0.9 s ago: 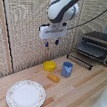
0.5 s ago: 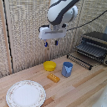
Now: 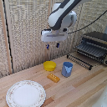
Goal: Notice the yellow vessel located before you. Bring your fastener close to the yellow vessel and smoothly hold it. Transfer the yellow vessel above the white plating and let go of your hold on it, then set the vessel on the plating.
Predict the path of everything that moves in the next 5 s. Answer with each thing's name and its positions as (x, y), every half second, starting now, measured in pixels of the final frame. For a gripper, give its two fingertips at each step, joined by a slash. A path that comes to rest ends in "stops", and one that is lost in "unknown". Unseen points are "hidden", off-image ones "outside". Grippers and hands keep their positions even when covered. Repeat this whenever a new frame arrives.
yellow bowl: (50, 66) (50, 66) (50, 66) (50, 66) (50, 66) (48, 64) (47, 57) (44, 48) (39, 40) (35, 41) (34, 51)
gripper: (57, 47)/(49, 48) (60, 52)/(51, 53) (59, 57)/(51, 58) (60, 63)/(52, 64) (59, 66)/(52, 66) (55, 65)/(54, 66) (53, 58)/(53, 58) (51, 49)/(50, 49) (46, 40)/(45, 40) (42, 40)/(42, 40) (43, 49)/(42, 49)

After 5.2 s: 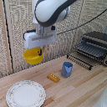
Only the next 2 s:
yellow bowl: (34, 56) (31, 70) (29, 84) (28, 92) (26, 92)
gripper: (42, 53)/(42, 53) (39, 67)/(39, 67) (37, 79)/(36, 79) (35, 87)/(34, 87) (32, 90)/(32, 90)

